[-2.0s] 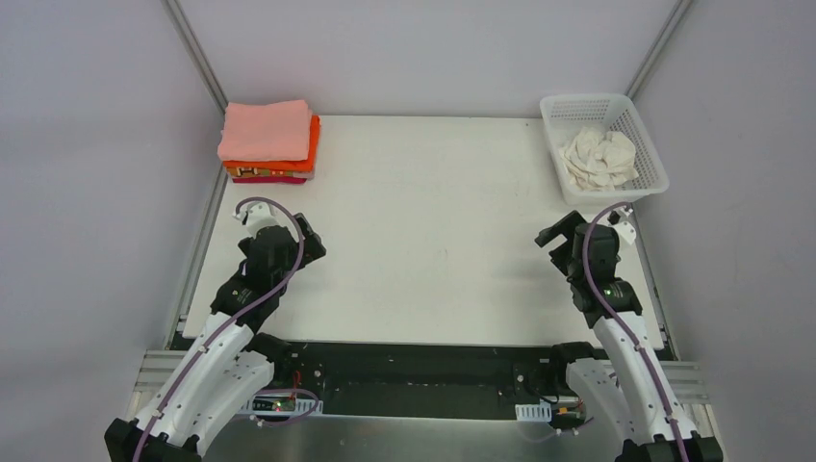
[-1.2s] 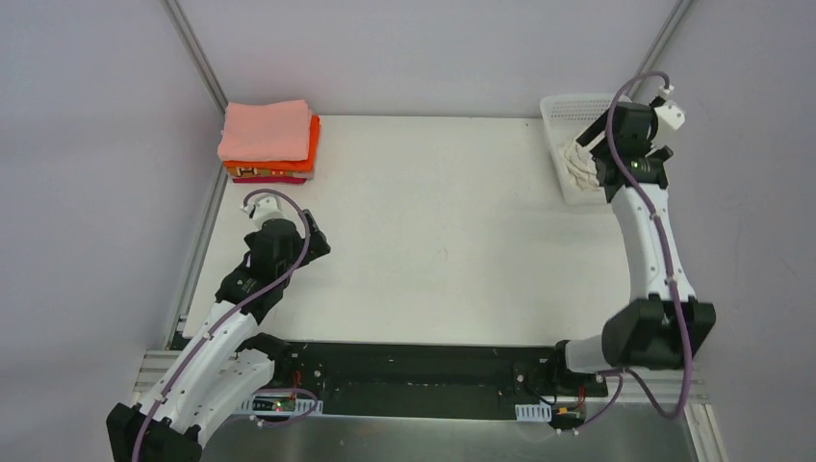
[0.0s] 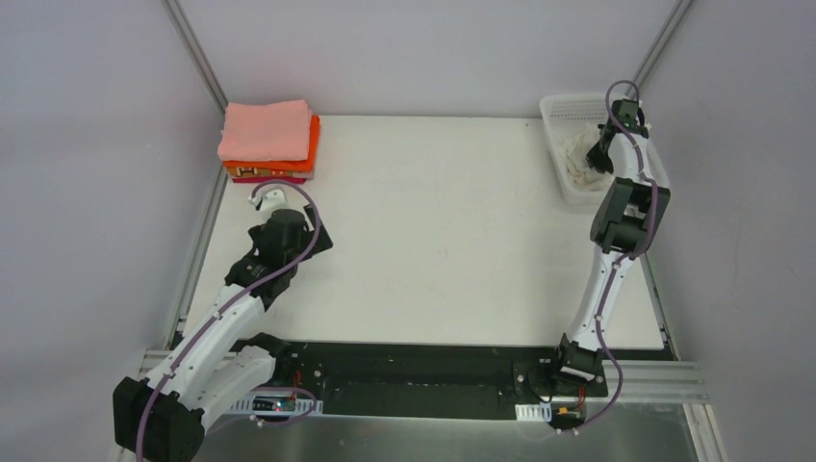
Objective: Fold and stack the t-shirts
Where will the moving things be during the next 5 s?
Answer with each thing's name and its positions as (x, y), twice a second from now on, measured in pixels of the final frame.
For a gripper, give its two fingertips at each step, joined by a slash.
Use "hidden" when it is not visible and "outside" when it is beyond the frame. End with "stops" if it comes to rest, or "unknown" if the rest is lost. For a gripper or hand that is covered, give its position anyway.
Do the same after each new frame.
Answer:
white t-shirt: (598, 160) (594, 138) (541, 112) (459, 144) (444, 227) (447, 237) (449, 237) (449, 237) (446, 237) (438, 237) (440, 216)
robot's left gripper: (286, 245)/(322, 231) (279, 239)/(315, 224) (283, 241)/(319, 226) (286, 246)/(321, 231) (303, 260)/(337, 245) (328, 264)/(360, 252) (367, 254)/(386, 247) (375, 248)/(376, 247) (372, 244)/(373, 244) (346, 194)/(347, 194) (277, 137)/(278, 137)
robot's right gripper: (596, 169)/(596, 170) (608, 124)/(609, 125) (554, 68)/(555, 69) (456, 124)/(457, 124) (469, 217)/(477, 219) (493, 201)/(527, 218) (509, 264)/(540, 285) (503, 273)/(530, 293) (505, 277)/(505, 277) (527, 223)/(527, 223) (556, 159)/(556, 159)

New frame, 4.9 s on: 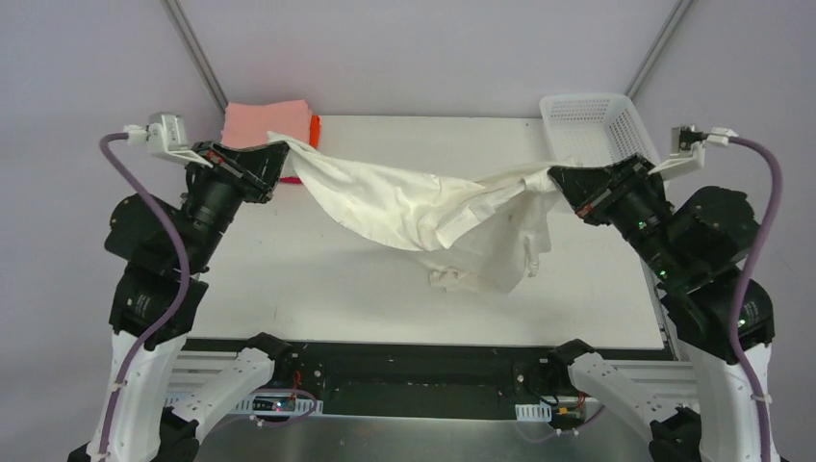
white t-shirt: (444, 217) (412, 209) (416, 156) (423, 66) (431, 190) (433, 222) (433, 227) (433, 227) (431, 225) (429, 239) (436, 238)
robot's left gripper: (286, 140)/(287, 140) (259, 124)/(261, 123) (286, 50)/(287, 49) (271, 25)/(272, 25) (311, 224)/(312, 224) (319, 290)/(320, 289) (295, 266)/(321, 240) (369, 201)/(401, 191) (374, 219)/(405, 210) (410, 283)/(443, 280) (435, 270)/(469, 270)
robot's right gripper: (553, 167)/(553, 167) (566, 143)/(566, 143) (536, 44)/(536, 44) outside (518, 218)/(518, 218) (519, 294)/(520, 295) (530, 255)/(561, 281) (496, 266)/(525, 288) (497, 247)/(525, 267) (469, 182)/(492, 194) (432, 155)/(458, 166)

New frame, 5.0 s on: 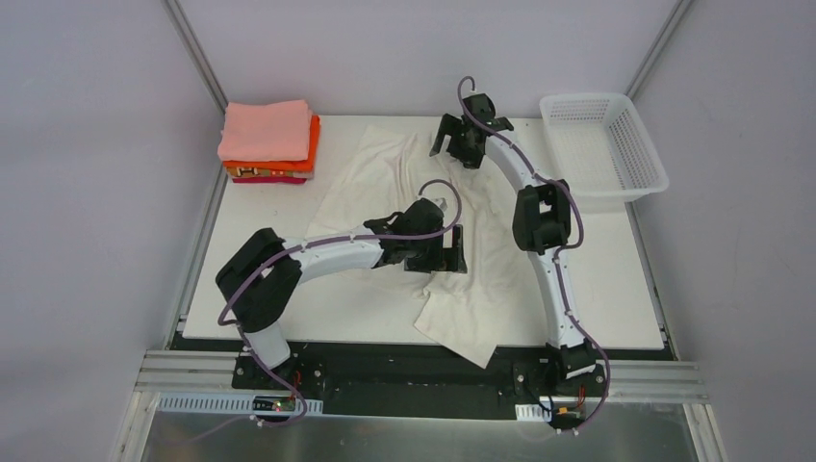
robot's left gripper: (433, 269)/(467, 269) (345, 226)/(381, 215) (334, 235)/(366, 221) (326, 256)/(356, 238) (325, 299)/(354, 277) (317, 223)/(350, 204) (338, 181)/(368, 168) (334, 184)/(362, 171) (335, 184)/(363, 171) (338, 161)/(367, 148) (344, 158)/(372, 147)
robot's right gripper: (433, 154)/(460, 165) (489, 172)/(523, 187) (469, 246)/(501, 261) (488, 227)/(516, 247) (499, 244)/(526, 266) (493, 185)/(523, 204) (468, 155)/(494, 170) (488, 154)/(512, 173) (505, 164)/(528, 186) (471, 130)/(496, 148) (460, 129)/(481, 148)

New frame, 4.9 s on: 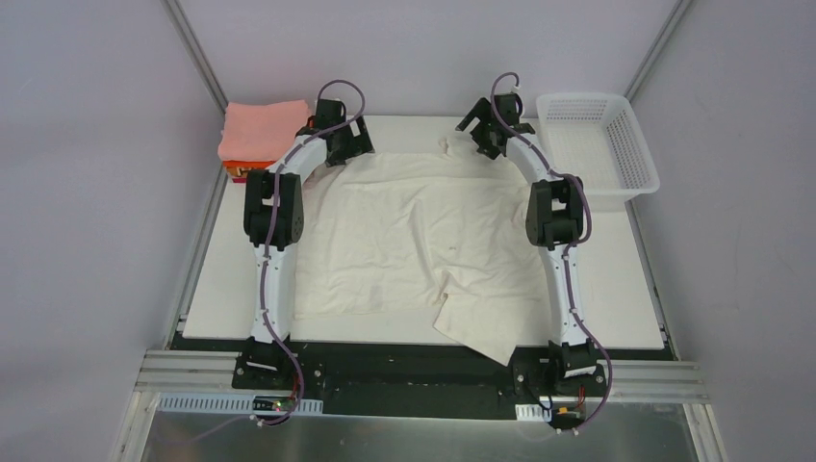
robot's left gripper: (345, 162)/(373, 151) (339, 154)/(366, 142) (341, 152)/(367, 139) (336, 158)/(365, 144) (337, 268)/(370, 256) (310, 286)/(342, 268) (299, 292)/(330, 270) (281, 301)/(304, 278) (284, 316)/(294, 303) (292, 305)/(293, 304) (290, 304)/(291, 303)
robot's right gripper: (458, 129)/(479, 149) (472, 126)/(493, 146) (473, 124)/(496, 140) (480, 142)/(510, 156) (497, 263)/(529, 282) (514, 271)/(542, 295) (519, 274)/(548, 298) (506, 267)/(540, 286) (506, 274)/(541, 293) (501, 282)/(538, 297) (491, 343)/(520, 347)

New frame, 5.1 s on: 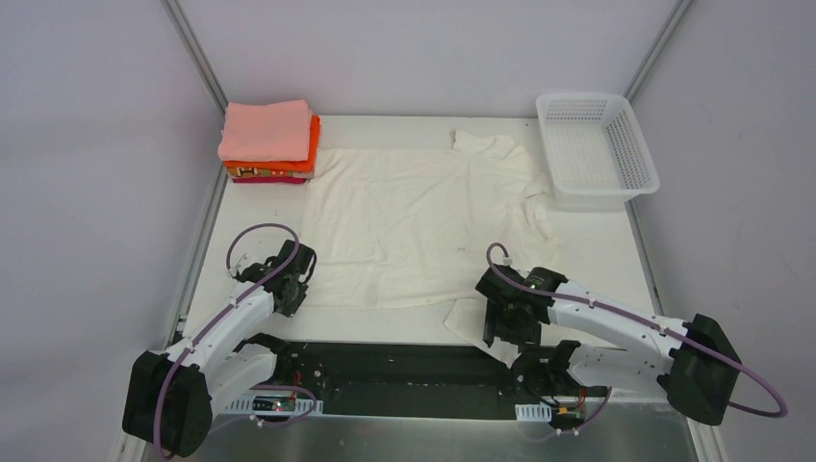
white t-shirt: (432, 235) (432, 235) (431, 236) (430, 242) (430, 239) (428, 224) (427, 214) stops
robot's left gripper: (290, 303)/(291, 302) (290, 303)/(291, 302) (290, 301)/(291, 300) (281, 302)/(281, 301) (288, 283)/(289, 282) (292, 248)/(293, 247) (294, 230)/(295, 229) (291, 224)/(292, 223) (293, 218)/(294, 217) (290, 224)/(297, 218) (292, 216)/(319, 191)
robot's right gripper: (491, 344)/(518, 349) (493, 353)/(513, 359) (502, 352)/(502, 352) (501, 370)/(501, 370) (496, 314)/(497, 314) (502, 250)/(502, 250) (501, 219)/(502, 219) (508, 216)/(508, 216) (509, 212)/(509, 212) (501, 205)/(502, 205) (488, 201)/(515, 222)

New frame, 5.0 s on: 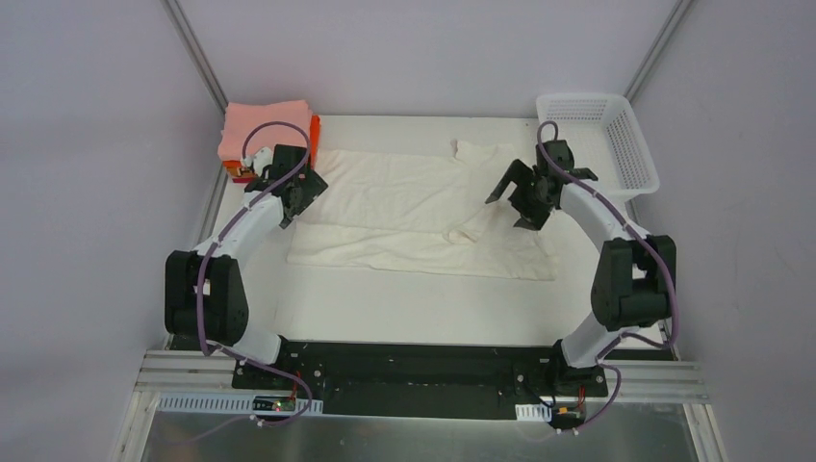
white t-shirt: (427, 212) (427, 212) (430, 212) (429, 212) (429, 212) (428, 212) (427, 239) (426, 259) stops
robot's left gripper: (293, 216)/(320, 191) (323, 251)/(353, 232) (320, 251)/(350, 232) (317, 250)/(348, 232) (314, 249)/(345, 231) (315, 247)/(346, 229) (308, 287)/(333, 261) (296, 308)/(320, 278) (289, 207)/(323, 189) (294, 190)/(325, 184) (291, 197)/(317, 187)
robot's right gripper: (488, 201)/(514, 223) (456, 222)/(481, 243) (448, 207)/(472, 228) (435, 180)/(458, 200) (466, 186)/(493, 207) (487, 229)/(514, 250) (495, 258)/(521, 282) (497, 273)/(524, 297) (476, 176)/(509, 174) (469, 182)/(495, 174) (469, 170)/(497, 171)

